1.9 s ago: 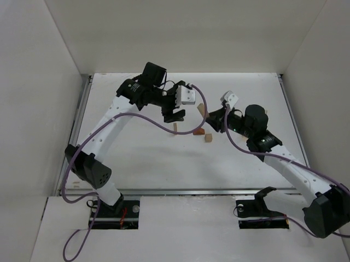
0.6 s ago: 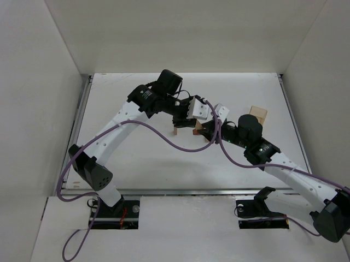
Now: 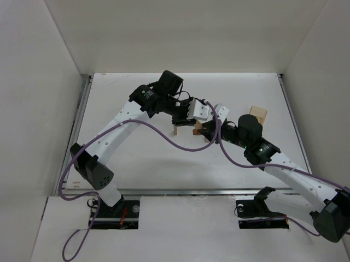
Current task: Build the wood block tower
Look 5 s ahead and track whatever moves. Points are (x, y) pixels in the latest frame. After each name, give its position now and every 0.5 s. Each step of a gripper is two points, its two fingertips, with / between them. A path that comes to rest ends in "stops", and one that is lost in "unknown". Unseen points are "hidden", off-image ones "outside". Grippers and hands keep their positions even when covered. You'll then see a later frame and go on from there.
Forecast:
light wooden plank block: (199, 125) (197, 127) (194, 127) (189, 127) (184, 126) (182, 126) (180, 127) stops
robot's left gripper: (196, 118)/(194, 125) (194, 120)/(193, 126) (187, 116)/(187, 121) (184, 121)/(185, 125) (183, 123)/(184, 127) (181, 124)/(183, 128) (180, 124)/(181, 129) (179, 124)/(180, 129) (179, 125)/(180, 130) stops
robot's right gripper: (197, 129)/(200, 125) (196, 130)/(199, 125) (197, 129)/(209, 116) (206, 132)/(219, 119) (207, 134)/(220, 122) stops

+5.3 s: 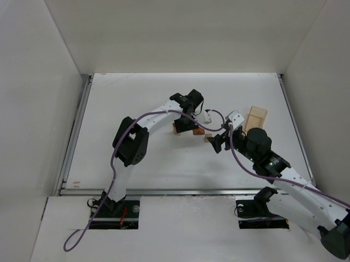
robot's left gripper: (178, 125)/(180, 132) (179, 123)/(181, 131) (181, 119)/(183, 128) (174, 116)/(178, 127) (176, 120)/(180, 131) (174, 121)/(178, 131) (174, 123)/(178, 132) (174, 125)/(176, 130) stops

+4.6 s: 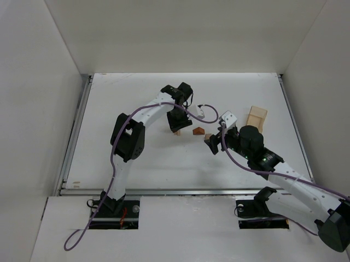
robot's left gripper: (174, 125)/(175, 132) (174, 126)/(175, 131) (173, 124)/(175, 133) (175, 123)/(177, 134) (177, 122)/(178, 133) (177, 122)/(179, 131) (177, 123)/(178, 130) (178, 126)/(179, 130) (180, 128)/(179, 132) (180, 132)/(179, 137) (180, 130)/(179, 139)

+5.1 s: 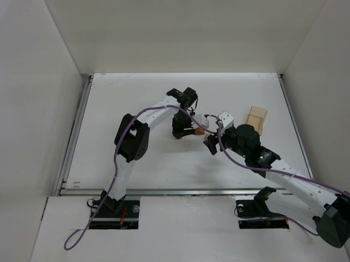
robot's left gripper: (180, 129)/(179, 139) (183, 126)/(183, 135) (185, 111)/(187, 120) (159, 120)/(163, 125) (163, 129)/(168, 132) (166, 132)/(171, 134) (167, 132)/(172, 135) stops
robot's right gripper: (203, 141)/(215, 130) (204, 139)/(216, 128) (204, 127)/(218, 118) (195, 124)/(202, 122) (193, 132)/(193, 132) (188, 134)/(188, 134) (184, 133)/(184, 133) stops

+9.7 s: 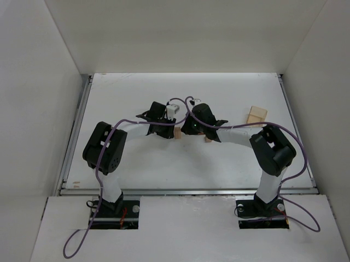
robot's right gripper: (181, 130)/(181, 130) (182, 132)/(182, 132) (183, 133)/(183, 133) (183, 133)/(183, 133) (182, 134)/(182, 134) (181, 134)/(181, 134) (182, 133)/(182, 133) (181, 131)/(181, 131) (181, 131)/(181, 131) (181, 131)/(181, 131) (185, 125)/(188, 125)

